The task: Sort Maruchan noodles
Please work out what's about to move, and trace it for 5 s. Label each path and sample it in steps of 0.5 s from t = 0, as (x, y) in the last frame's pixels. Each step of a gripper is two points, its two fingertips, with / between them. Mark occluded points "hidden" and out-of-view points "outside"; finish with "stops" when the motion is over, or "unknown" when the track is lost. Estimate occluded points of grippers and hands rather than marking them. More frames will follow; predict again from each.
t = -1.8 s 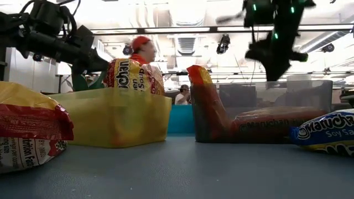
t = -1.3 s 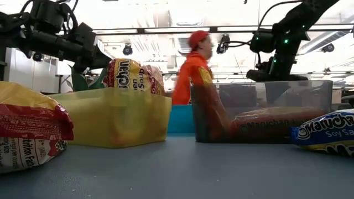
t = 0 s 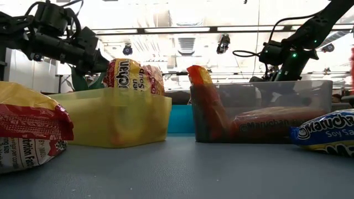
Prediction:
orange ramen packet: hidden hidden hidden hidden hidden hidden hidden hidden (233, 104) (225, 72) (225, 40)
robot's right gripper: (257, 116)/(266, 119) (260, 120)/(279, 126) (249, 119)/(266, 130) (247, 119)/(263, 132) (244, 127)/(257, 135) (242, 121)/(248, 126) (238, 115)/(242, 120) (237, 113)/(239, 115) (232, 103)/(234, 106) (227, 61)/(228, 64) (231, 25)/(230, 29)

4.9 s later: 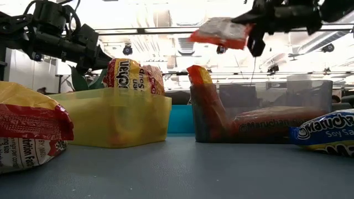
orange ramen packet: (221, 33) (241, 65) (257, 87) (265, 96) stops
robot's left gripper: (118, 65)/(118, 65) (119, 65)/(119, 65) (119, 65)/(119, 65) (119, 65)/(119, 65) (119, 64)/(119, 64) (119, 64)/(119, 64) (122, 55)/(122, 55) (124, 29)/(124, 29) (98, 15)/(98, 15) outside outside
robot's right gripper: (228, 28)/(228, 32) (241, 55)/(241, 58) (239, 46)/(238, 50) (241, 48)/(240, 52) (271, 103)/(271, 107) (250, 63)/(250, 67) (209, 30)/(207, 32) (220, 25)/(218, 26) (237, 12)/(235, 13) (237, 10)/(235, 11) (236, 9)/(234, 10)

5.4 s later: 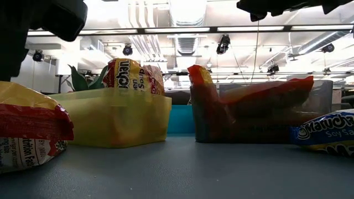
red and yellow roast beef ramen packet: (29, 126) (29, 129) (29, 126) (30, 122) (31, 118) (33, 132) (33, 136) stops
robot's left gripper: outside/(11, 74) outside outside outside outside (0, 26)/(0, 26) outside outside outside outside/(1, 54) outside

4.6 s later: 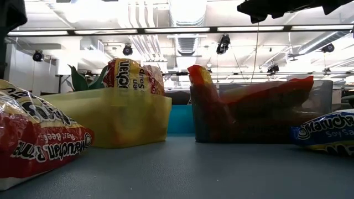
red and yellow roast beef ramen packet: (33, 136) (33, 137) (34, 133) (36, 130) (34, 126) (33, 77) (47, 67) (64, 69) (82, 72) (81, 87) (81, 99)
robot's left gripper: outside outside outside outside outside (14, 39)/(14, 38) (67, 18)/(67, 18) (103, 24)/(103, 24) (102, 46)/(102, 46) (101, 63)/(103, 62) (98, 47)/(100, 46)

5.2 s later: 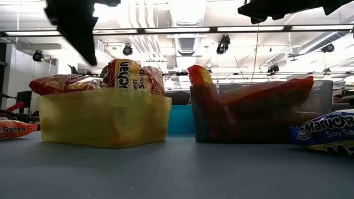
red and yellow roast beef ramen packet: (81, 102) (84, 104) (86, 107) stops
robot's left gripper: (94, 63)/(95, 63) (110, 91)/(112, 91) (106, 77)/(107, 78) (99, 100)/(101, 100) (98, 56)/(99, 57) (118, 33)/(116, 34) (112, 25)/(112, 25) (113, 23)/(113, 23) (116, 32)/(116, 32) (116, 32)/(116, 33) (114, 36)/(114, 36)
robot's right gripper: (238, 16)/(236, 17) (238, 16)/(235, 17) (238, 16)/(235, 17) (237, 16)/(235, 17) (237, 14)/(235, 15) (234, 31)/(232, 34) (230, 30)/(231, 35) outside outside outside outside

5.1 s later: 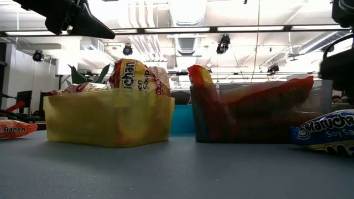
orange ramen packet: (266, 97) (257, 97) (252, 98) (249, 98) (246, 98) stops
blue ramen packet: hidden hidden hidden (330, 113) (311, 102) (283, 74) (257, 40) (231, 6) (197, 12) (176, 39) (194, 56)
translucent grey bin: (262, 112) (252, 112) (248, 112) (246, 112) (242, 113) stops
robot's left gripper: (114, 36)/(114, 36) (114, 36)/(114, 36) (114, 36)/(114, 37) (115, 35)/(115, 36) (115, 34)/(115, 35) (116, 30)/(116, 31) (119, 15)/(120, 16) (116, 16)/(116, 17) (112, 20)/(113, 21) stops
robot's right gripper: outside (320, 134)/(347, 149) (323, 134)/(335, 142) (321, 128)/(326, 132) (299, 105)/(302, 108) (275, 70)/(277, 74) (263, 22)/(264, 26) (239, 4)/(241, 8) (201, 8)/(203, 11) (175, 34)/(177, 37) (193, 56)/(196, 58)

